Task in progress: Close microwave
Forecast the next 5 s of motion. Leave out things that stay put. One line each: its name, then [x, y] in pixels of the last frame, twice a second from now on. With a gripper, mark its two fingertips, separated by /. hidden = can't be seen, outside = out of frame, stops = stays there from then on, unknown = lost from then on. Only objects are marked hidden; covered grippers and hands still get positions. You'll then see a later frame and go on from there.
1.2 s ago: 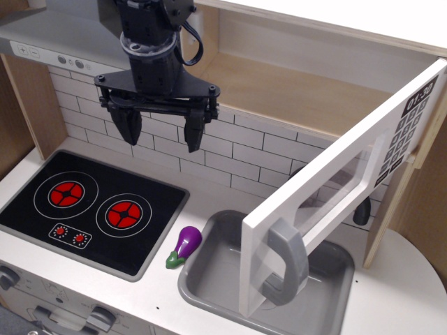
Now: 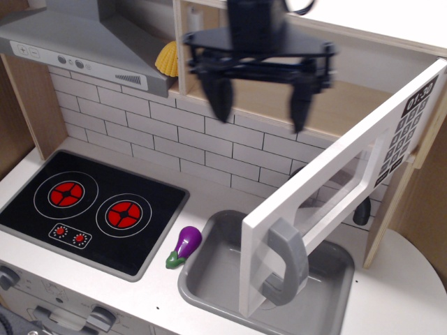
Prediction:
white microwave door: [344, 181] [344, 181] [344, 181] [325, 163] [307, 144] [306, 144] [307, 144] [307, 144] [300, 119] [300, 97] [303, 89]
black robot gripper: [223, 122]/[298, 133] [281, 138]/[362, 155] [294, 155]/[371, 180] [259, 135]/[328, 161] [239, 106]/[308, 129] [260, 125]/[338, 146] [284, 203]/[362, 229] [261, 211]/[329, 230] [230, 172]/[290, 184] [216, 129]/[270, 138] [215, 123]/[267, 132]

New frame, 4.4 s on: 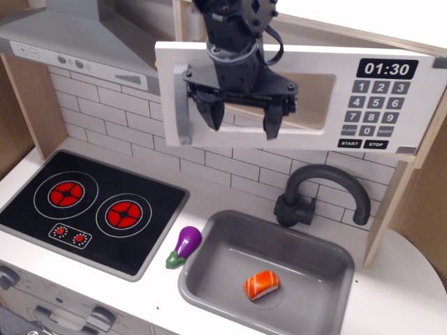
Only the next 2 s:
white microwave door: [299, 98] [302, 91] [306, 83] [310, 78] [311, 76]
black robot gripper: [216, 130]/[271, 139] [215, 124]/[268, 133] [217, 117]/[267, 126] [220, 108]/[268, 117] [221, 107]/[269, 114]

